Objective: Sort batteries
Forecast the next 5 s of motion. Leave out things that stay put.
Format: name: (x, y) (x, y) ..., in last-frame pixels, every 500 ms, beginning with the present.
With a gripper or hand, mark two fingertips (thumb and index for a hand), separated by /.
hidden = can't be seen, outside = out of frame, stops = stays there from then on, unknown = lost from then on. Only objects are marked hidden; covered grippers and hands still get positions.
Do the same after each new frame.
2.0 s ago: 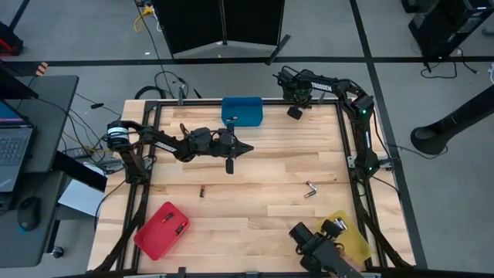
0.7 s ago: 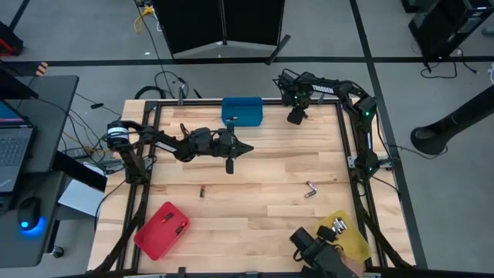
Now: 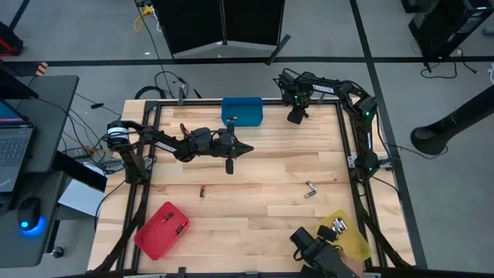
robot's right gripper: (300, 114)/(302, 110) (300, 113)/(302, 111) (302, 113)/(302, 112) (306, 117)/(309, 113) (305, 119)/(309, 112) (305, 119)/(309, 112) (308, 110)/(309, 108) (312, 111)/(312, 110) (310, 109)/(310, 109) stops

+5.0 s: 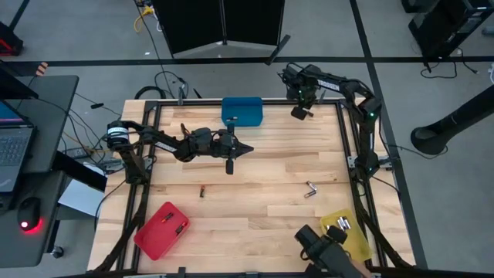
hand on the right: (341, 267)/(350, 259) (337, 269)/(347, 261) outside outside outside outside outside (274, 276)/(281, 271) (276, 272)/(285, 263) (277, 273)/(286, 264) (278, 275)/(287, 269)
robot's left gripper: (254, 148)/(254, 149) (254, 148)/(254, 149) (253, 149)/(253, 149) (246, 148)/(246, 149) (243, 147)/(243, 148) (243, 148)/(243, 148) (237, 146)/(237, 147) stops
robot's right gripper: (307, 109)/(307, 109) (308, 114)/(308, 114) (297, 120)/(297, 119) (300, 132)/(301, 130) (300, 130)/(304, 124) (300, 133)/(302, 131) (284, 129)/(285, 127) (253, 113)/(254, 111) (249, 111)/(250, 110) (250, 113)/(252, 110) (252, 113)/(254, 108)

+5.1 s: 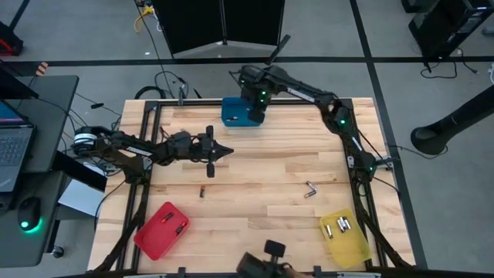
robot's left gripper: (234, 150)/(234, 151) (226, 154)/(226, 154) (203, 151)/(203, 152) (189, 145)/(189, 145) (186, 135)/(185, 137) (184, 130)/(181, 135) (185, 130)/(182, 136) (188, 132)/(187, 134) (214, 116)/(214, 118) (240, 112)/(240, 114) (237, 115)/(237, 117)
robot's right gripper: (257, 110)/(258, 109) (253, 112)/(253, 112) (260, 147)/(260, 147) (264, 154)/(264, 154) (264, 155)/(264, 154) stops

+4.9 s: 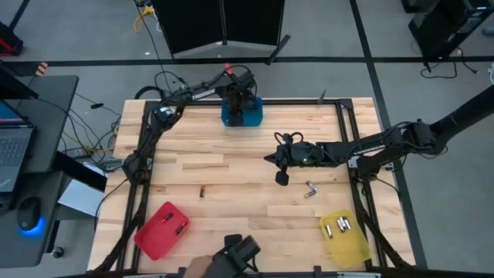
hand on the left: (216, 269)/(213, 256) (217, 269)/(216, 252) (218, 270)/(224, 252) outside outside outside outside outside outside outside outside
robot's left gripper: (237, 115)/(238, 117) (237, 115)/(237, 119) (239, 108)/(239, 111) (256, 110)/(256, 110) (244, 132)/(244, 133) (231, 149)/(231, 150) (231, 150)/(231, 150) (231, 150)/(231, 150) (230, 147)/(230, 148) (230, 146)/(230, 147) (233, 142)/(233, 142)
robot's right gripper: (265, 158)/(265, 158) (265, 158)/(265, 158) (265, 159)/(265, 158) (265, 160)/(265, 160) (268, 159)/(268, 158) (298, 179)/(299, 178) (307, 186)/(311, 181) (309, 187)/(313, 182) (311, 185)/(312, 183) (308, 190)/(310, 188) (332, 223)/(334, 222)

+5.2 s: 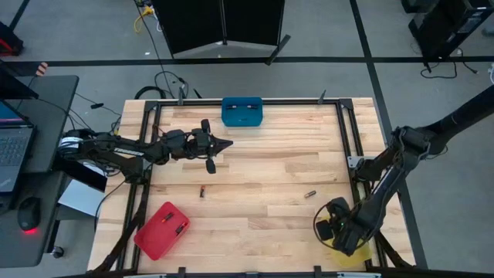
robot's left gripper: (233, 142)/(233, 143) (233, 143)/(233, 144) (233, 144)/(233, 145) (233, 163)/(233, 163) (210, 192)/(210, 192) (201, 191)/(201, 192) (198, 189)/(204, 193) (196, 185)/(200, 189) (202, 189)/(202, 191) (188, 208)/(188, 211) (164, 225)/(165, 227)
robot's right gripper: (334, 227)/(337, 226) (332, 226)/(335, 225) (335, 224)/(343, 220) (320, 185)/(321, 185) (284, 173)/(284, 172) (280, 163)/(280, 162) (280, 162)/(280, 162) (280, 165)/(280, 165) (278, 165)/(278, 165) stops

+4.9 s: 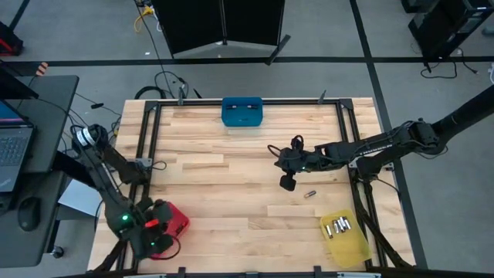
robot's left gripper: (167, 224)/(168, 226) (167, 229)/(168, 231) (167, 227)/(169, 231) (165, 226)/(168, 232) (187, 206)/(187, 207) (212, 205)/(212, 205) (227, 197)/(227, 197) (227, 194)/(227, 194) (227, 192)/(227, 192) (227, 189)/(227, 190) (226, 179)/(226, 179)
robot's right gripper: (275, 165)/(275, 164) (272, 172)/(272, 172) (272, 175)/(272, 175) (273, 174)/(273, 174) (269, 173)/(269, 172) (284, 181)/(284, 180) (308, 193)/(309, 191) (310, 196)/(311, 190) (313, 195)/(313, 189) (311, 193)/(311, 189) (279, 171)/(279, 168)

